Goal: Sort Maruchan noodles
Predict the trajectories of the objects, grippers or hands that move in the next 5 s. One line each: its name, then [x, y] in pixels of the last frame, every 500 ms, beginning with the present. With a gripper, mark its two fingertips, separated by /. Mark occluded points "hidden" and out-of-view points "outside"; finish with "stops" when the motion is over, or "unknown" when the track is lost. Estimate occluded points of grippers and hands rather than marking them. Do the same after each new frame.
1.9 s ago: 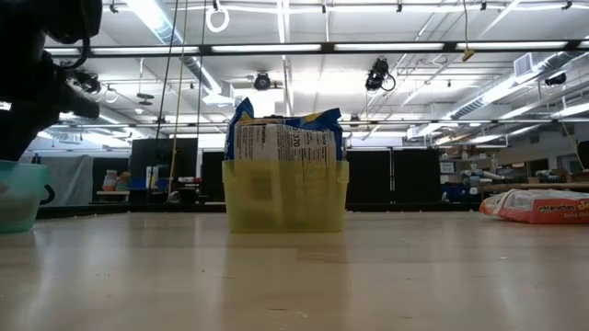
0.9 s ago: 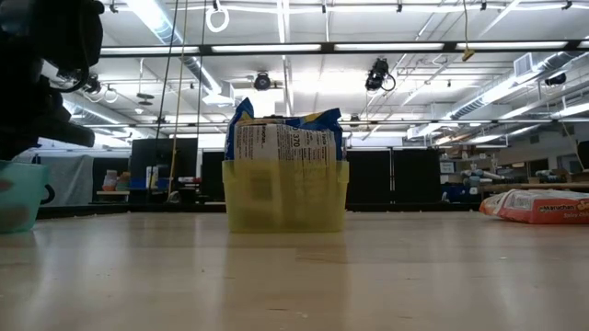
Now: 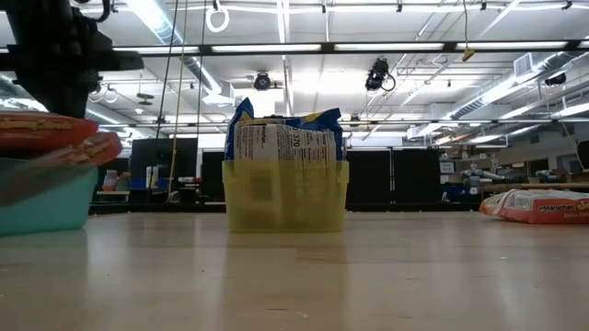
teal plastic container: [37, 197] [29, 196] [18, 196] [4, 195] stops
red Maruchan noodle packet: [51, 168] [60, 125] [64, 85] [42, 66] [24, 66] [8, 70] [3, 86] [4, 94] [4, 94] [4, 102] [4, 122]
red Maruchan noodle packet: [32, 133] [27, 114] [18, 109] [0, 147] hidden hidden hidden hidden hidden hidden hidden
robot's left gripper: [74, 134]/[74, 134] [91, 104]/[91, 104] [66, 53]/[66, 53] [50, 22]/[50, 22] [85, 7]/[85, 7] outside outside outside outside outside outside

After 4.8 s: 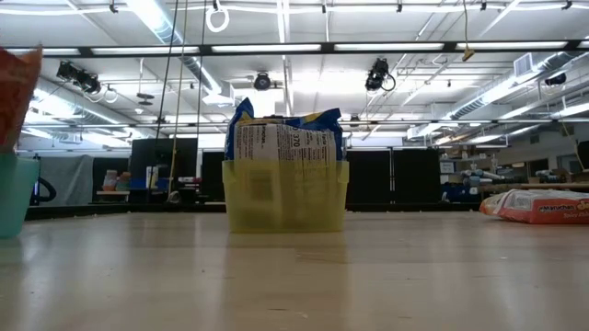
red Maruchan noodle packet: [4, 114] [4, 134] [4, 143] stops
robot's right gripper: outside outside outside outside outside outside outside outside [492, 14]/[479, 31] [542, 165]/[525, 162] [529, 199]/[520, 197]

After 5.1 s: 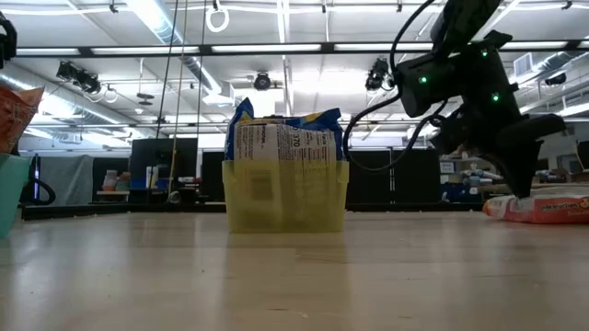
red Maruchan noodle packet: [545, 206] [543, 206] [542, 207] [537, 203] [497, 153] [404, 17] [388, 11] [373, 5] [361, 0] hidden hidden
robot's right gripper: [526, 198]/[523, 197] [470, 111]/[470, 111] [517, 167]/[515, 166] [512, 206]/[534, 199] [480, 157]/[481, 158] [392, 1]/[392, 2] outside outside outside outside outside

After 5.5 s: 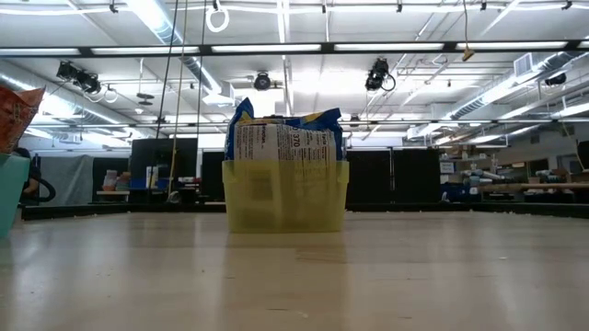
robot's left gripper: outside outside outside outside outside outside outside [228, 6]/[228, 5] [249, 25]/[249, 24] [232, 5]/[232, 3] [199, 10]/[198, 8]
robot's right gripper: outside outside outside outside outside outside outside outside [474, 13]/[472, 16] [471, 53]/[468, 56] [457, 71]/[455, 74]

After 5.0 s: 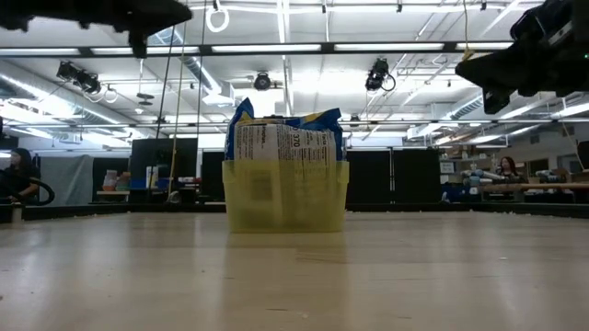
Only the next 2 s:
robot's left gripper: [199, 10]/[198, 8] [154, 26]/[153, 24] [153, 80]/[152, 79] stops
robot's right gripper: [457, 71]/[455, 74] [468, 75]/[465, 77] [462, 87]/[459, 89] stops

